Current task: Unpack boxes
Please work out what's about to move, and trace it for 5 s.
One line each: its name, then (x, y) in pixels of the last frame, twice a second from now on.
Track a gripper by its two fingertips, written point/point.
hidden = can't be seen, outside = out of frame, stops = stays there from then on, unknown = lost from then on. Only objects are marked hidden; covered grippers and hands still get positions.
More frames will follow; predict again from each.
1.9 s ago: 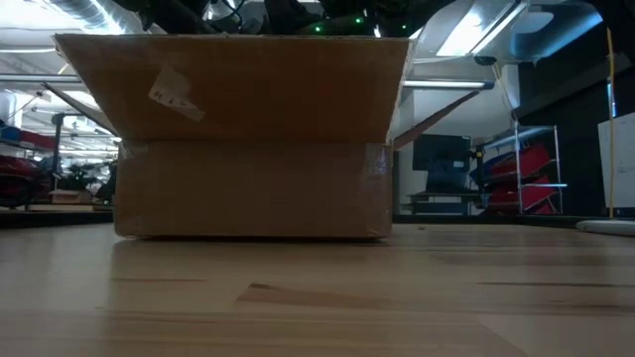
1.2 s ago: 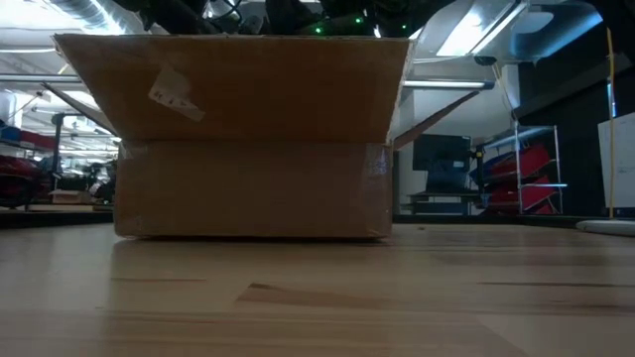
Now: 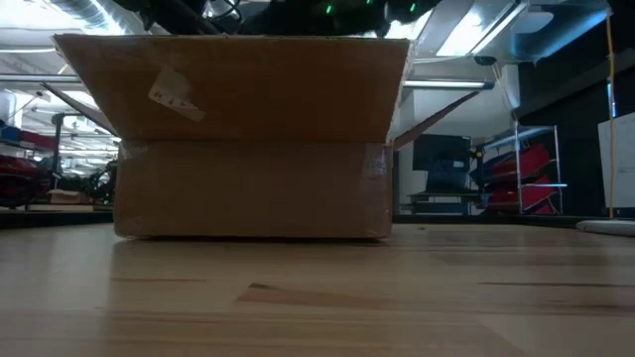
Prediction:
right gripper: (278, 151)/(308, 151) (286, 135)/(316, 135) (296, 131)/(326, 131) (303, 131)/(332, 131) (299, 140)/(328, 140) (287, 154)/(317, 154) (274, 168)/(303, 168) (263, 180)/(293, 180) (267, 187)/(293, 187) (268, 187)/(286, 187) (273, 174)/(287, 174)

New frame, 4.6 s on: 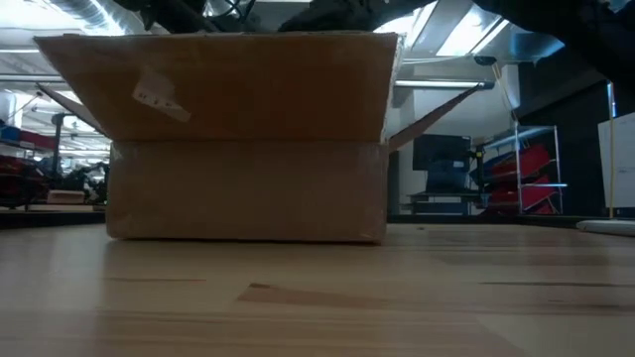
open cardboard box: (242, 133) (250, 133) (258, 133) stops
left gripper: (246, 159)/(266, 159) (248, 159)/(268, 159) (249, 159)/(269, 159) (250, 159)/(270, 159) (250, 159)/(270, 159) (250, 159)/(270, 159) (251, 157)/(271, 157) (252, 155)/(272, 155) (253, 154)/(273, 154) (255, 151)/(275, 151) (257, 146)/(277, 146)
right gripper: (268, 186)/(284, 186) (274, 171)/(288, 171) (280, 155)/(293, 155) (286, 143)/(298, 143) (285, 136)/(297, 136) (283, 130)/(295, 130) (283, 126)/(295, 126) (283, 123)/(295, 123) (283, 119)/(295, 119) stops

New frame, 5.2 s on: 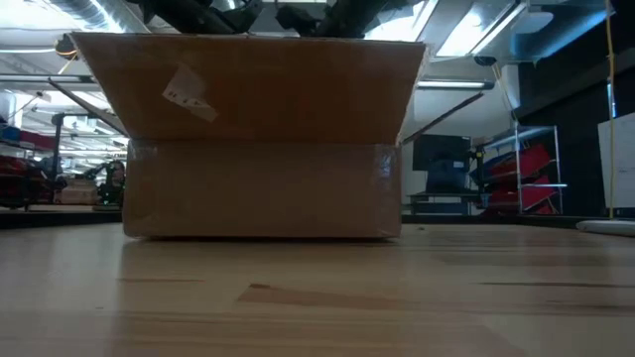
left gripper: (258, 144)/(278, 144) (258, 144)/(278, 144) (258, 144)/(278, 144) (258, 144)/(278, 144) (258, 144)/(278, 144) (258, 144)/(278, 144) (257, 145)/(277, 145) (251, 149)/(271, 149) (245, 153)/(265, 153) (240, 157)/(260, 157) (236, 159)/(256, 159)
right gripper: (283, 116)/(295, 116) (284, 119)/(297, 119) (286, 121)/(300, 121) (288, 124)/(303, 124) (282, 124)/(301, 124) (277, 124)/(299, 124) (273, 125)/(298, 125) (271, 130)/(298, 130) (269, 136)/(298, 136) (268, 146)/(298, 146) (265, 165)/(294, 165)

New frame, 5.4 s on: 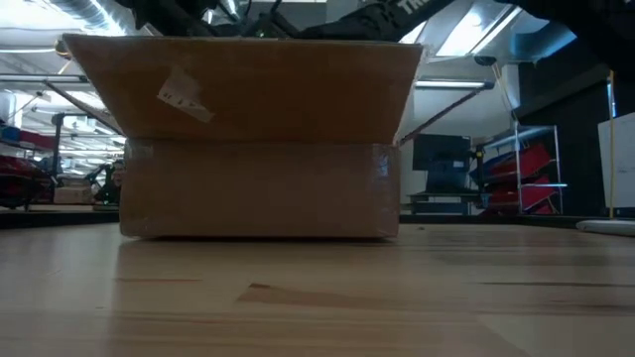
open cardboard box: (257, 134) (231, 130) (231, 130) (231, 130) (231, 130) (231, 136) (240, 138) (244, 140) (241, 139) (237, 138) (234, 137)
right gripper: (258, 180)/(288, 180) (248, 183)/(273, 183) (253, 164)/(278, 164) (253, 175)/(280, 175) (253, 185)/(283, 185) (258, 195)/(288, 195) (263, 200)/(288, 200) (268, 202)/(284, 202) (261, 197)/(276, 197) (255, 191)/(268, 191) (248, 185)/(260, 185)

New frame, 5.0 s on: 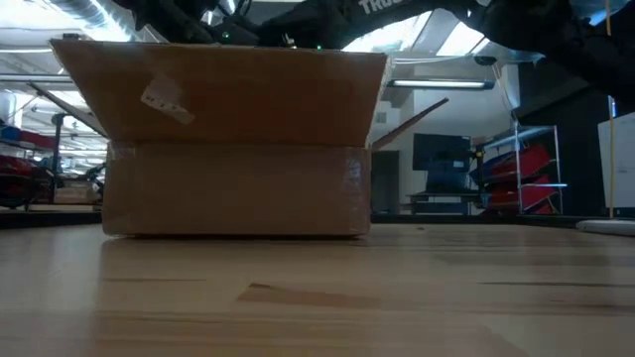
right gripper: (248, 185)/(260, 185) (244, 164)/(256, 164) (240, 150)/(252, 150) (240, 147)/(252, 147) (243, 148)/(254, 148) (245, 154)/(258, 154) (248, 159)/(262, 159) (248, 160)/(264, 160) (247, 154)/(268, 154) (243, 147)/(269, 147) (245, 148)/(272, 148)

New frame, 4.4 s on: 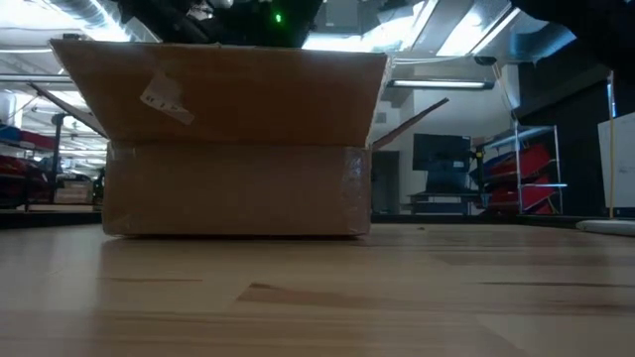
right gripper: (243, 147)/(268, 147) (245, 147)/(271, 147) (246, 148)/(275, 148) (248, 149)/(278, 149) (248, 165)/(278, 165) (246, 181)/(273, 181) (240, 193)/(262, 193) (240, 188)/(257, 188) (243, 172)/(255, 172) (243, 150)/(255, 150) (246, 149)/(258, 149)

